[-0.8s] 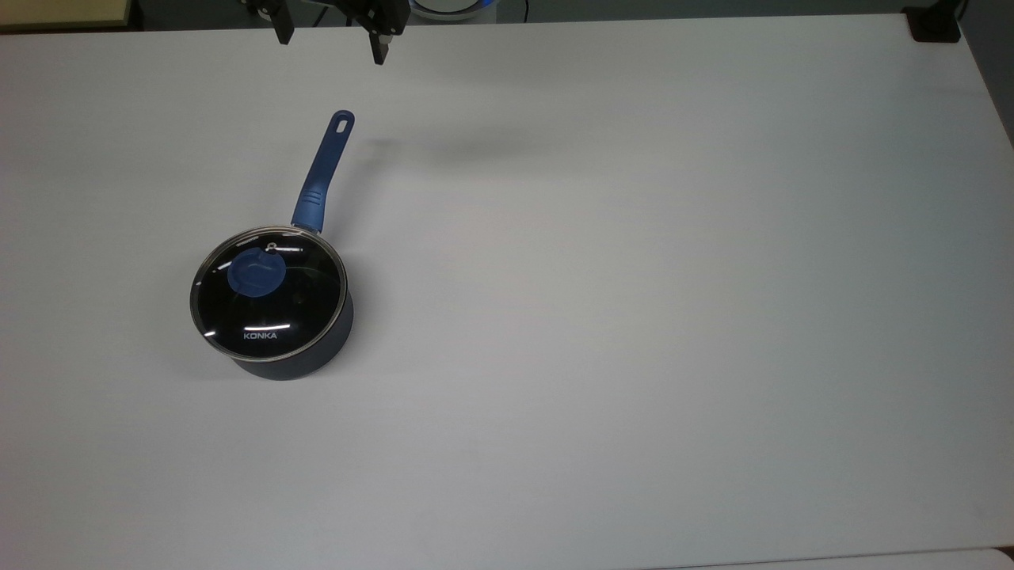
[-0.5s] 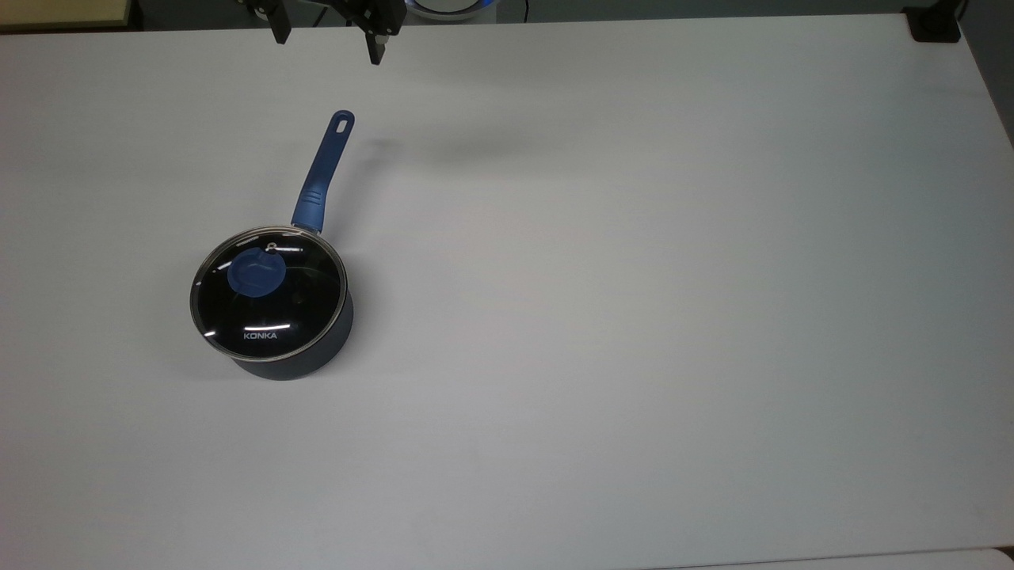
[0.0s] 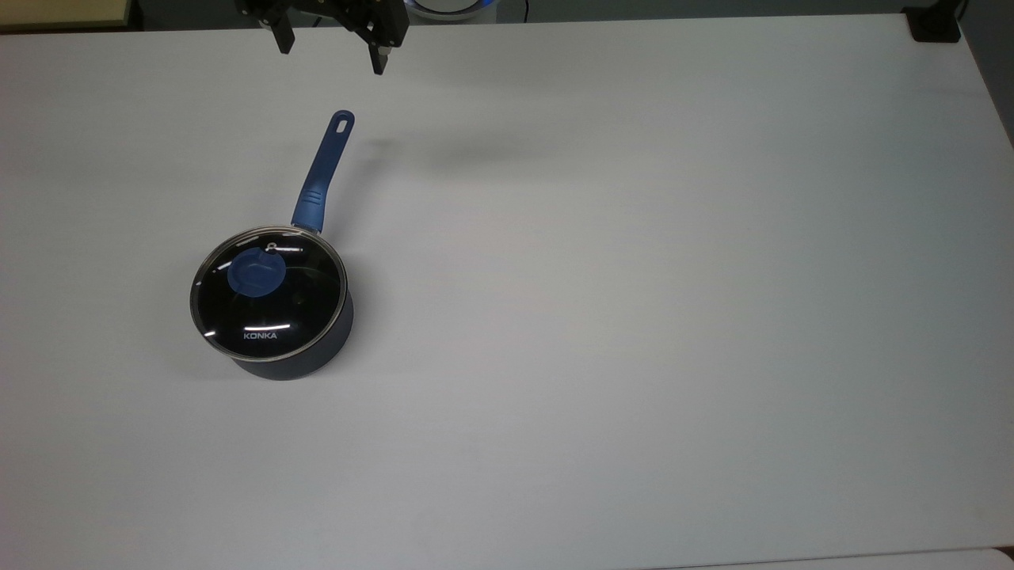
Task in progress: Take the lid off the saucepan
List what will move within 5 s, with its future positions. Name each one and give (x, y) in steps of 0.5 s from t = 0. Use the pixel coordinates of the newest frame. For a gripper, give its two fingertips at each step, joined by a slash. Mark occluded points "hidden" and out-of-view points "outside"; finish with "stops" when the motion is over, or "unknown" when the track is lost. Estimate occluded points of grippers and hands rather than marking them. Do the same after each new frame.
gripper: (293, 51)/(377, 68) (287, 79)/(372, 96) (278, 130)/(361, 147) (237, 178)/(315, 200) (203, 225)/(279, 247) (214, 250)/(287, 270) (213, 267)/(286, 287) (213, 275)/(286, 295) (217, 276)/(290, 296) (233, 284)/(297, 300) (239, 288)/(291, 300)

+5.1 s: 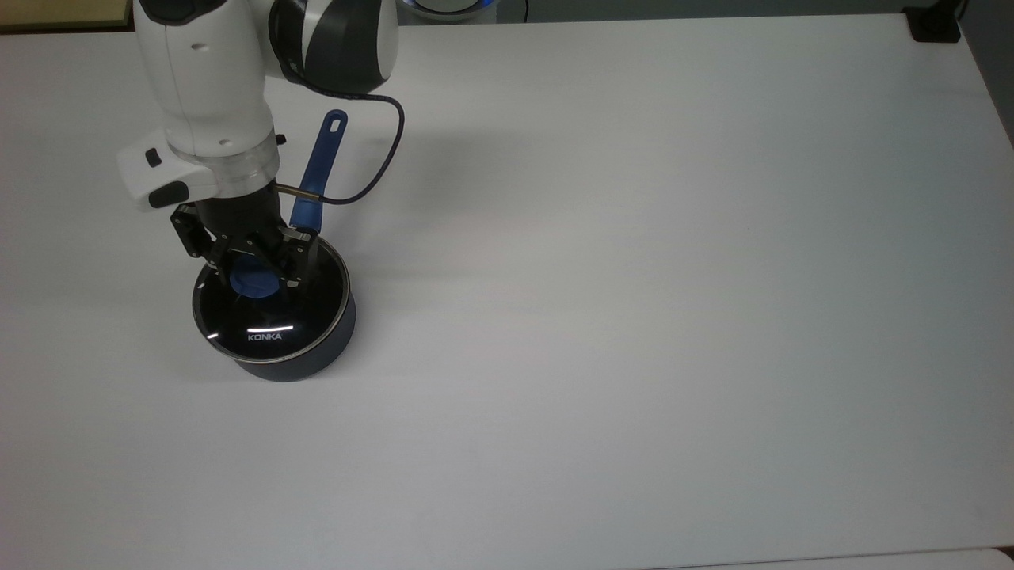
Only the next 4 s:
glass lid with blue knob: (271, 293) (260, 282) (385, 265) (488, 262) (518, 282) (512, 299) (507, 305) stops
gripper: (237, 287)/(289, 299) (223, 269)/(277, 282) (341, 253)/(399, 258) (465, 247)/(522, 247) (497, 277)/(549, 278) (493, 295)/(542, 297) (489, 301)/(539, 304) (485, 303)/(536, 306) (478, 303)/(544, 307)

